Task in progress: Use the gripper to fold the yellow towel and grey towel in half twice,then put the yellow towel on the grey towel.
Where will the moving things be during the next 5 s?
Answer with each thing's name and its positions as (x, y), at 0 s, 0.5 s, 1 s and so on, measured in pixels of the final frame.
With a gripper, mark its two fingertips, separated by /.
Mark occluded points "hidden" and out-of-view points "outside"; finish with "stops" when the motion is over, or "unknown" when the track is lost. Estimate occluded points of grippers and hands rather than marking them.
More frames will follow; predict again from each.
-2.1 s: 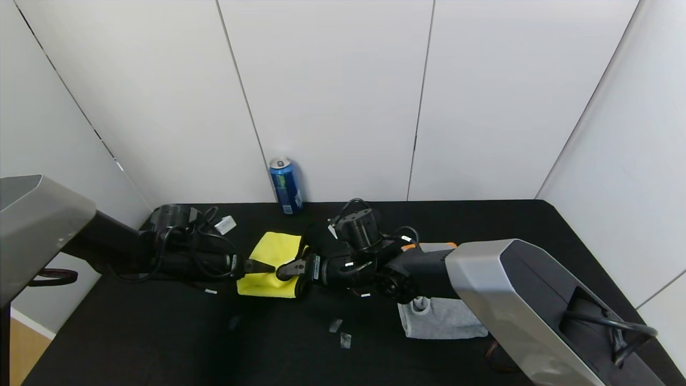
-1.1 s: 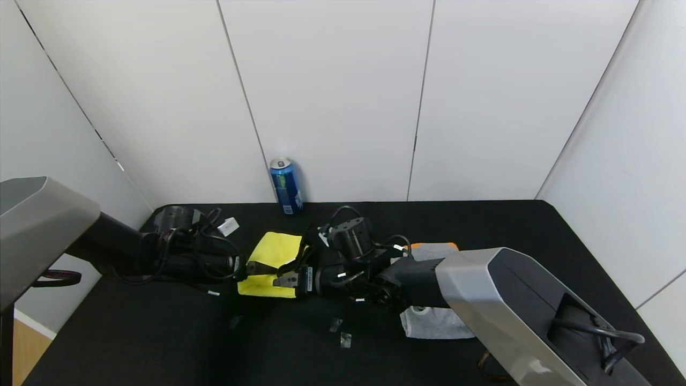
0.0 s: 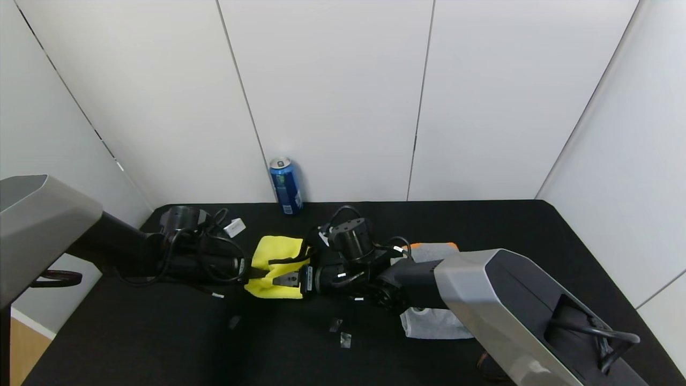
yellow towel: (279, 268) (282, 269) (283, 269) (283, 270) (283, 270) (283, 264) (291, 256) (311, 260) (337, 260) (372, 255) (413, 244)
robot's left gripper: (266, 277)/(268, 277) (270, 276)/(273, 276) (270, 276)/(273, 276) (269, 278)/(272, 278) (270, 279)/(272, 279) (268, 271)/(271, 272) (272, 263)/(275, 264) (290, 269)/(293, 270) (330, 270)/(333, 271) (364, 261)/(368, 263) (401, 254)/(405, 256)
robot's right gripper: (277, 282)/(311, 285) (278, 282)/(311, 286) (279, 282)/(311, 286) (290, 283)/(302, 284) (295, 283)/(297, 283) (296, 269)/(298, 269) (314, 245)/(316, 246) (323, 244)/(326, 245) (352, 239)/(355, 240) (392, 226)/(394, 227) (433, 214)/(435, 215)

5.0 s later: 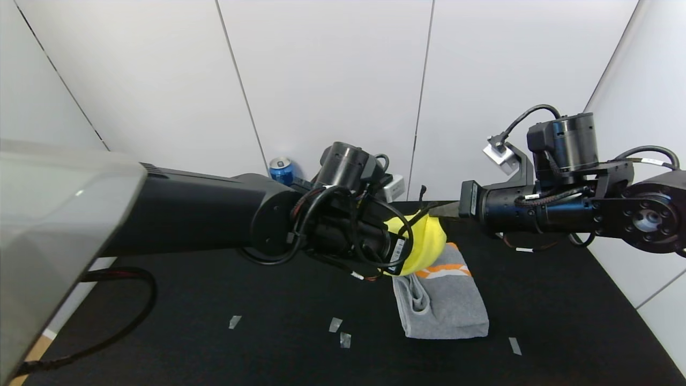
yellow towel: (413, 244) (427, 250) (438, 260) (441, 278) (443, 288) (446, 294) stops
robot's left gripper: (401, 254)/(405, 256) (427, 251)/(431, 253) (432, 273)/(436, 275) (426, 297)/(430, 300) (419, 300)/(428, 305) (406, 291)/(438, 308) (395, 277)/(438, 298) (366, 243)/(413, 258) (323, 247)/(368, 258) (314, 253)/(357, 261) (314, 256)/(357, 265)
robot's right gripper: (433, 214)/(435, 215) (450, 217)/(452, 219) (456, 238)/(458, 239) (461, 266)/(463, 267) (464, 278)/(472, 281) (464, 277)/(487, 287) (476, 279)/(504, 292) (462, 253)/(490, 266) (397, 265)/(427, 273) (388, 308)/(422, 312) (412, 311)/(445, 317)

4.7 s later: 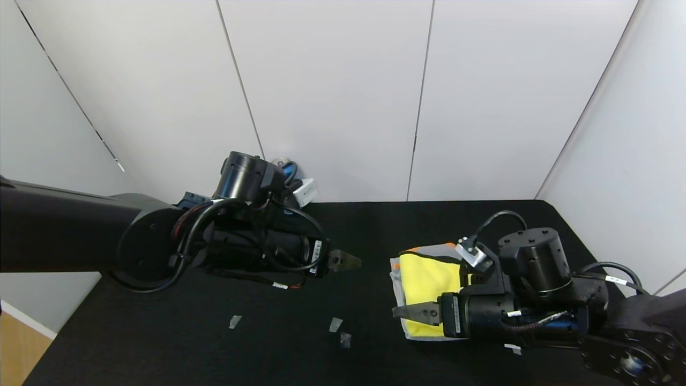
robot's left gripper: (313, 254)/(357, 263) (314, 257)/(357, 266) (315, 256)/(358, 265) (316, 257)/(359, 267) (316, 259)/(359, 268) (315, 258)/(358, 267) (301, 263)/(346, 275) (259, 283)/(309, 301) (188, 308)/(243, 336) (110, 342)/(168, 375) outside
robot's right gripper: (399, 312)/(433, 317) (422, 310)/(454, 318) (437, 318)/(469, 327) (446, 319)/(477, 328) (449, 335)/(481, 344) (456, 325)/(486, 333) (474, 325)/(502, 331) (519, 329)/(554, 333) (565, 340)/(611, 340) (627, 326)/(681, 336) outside

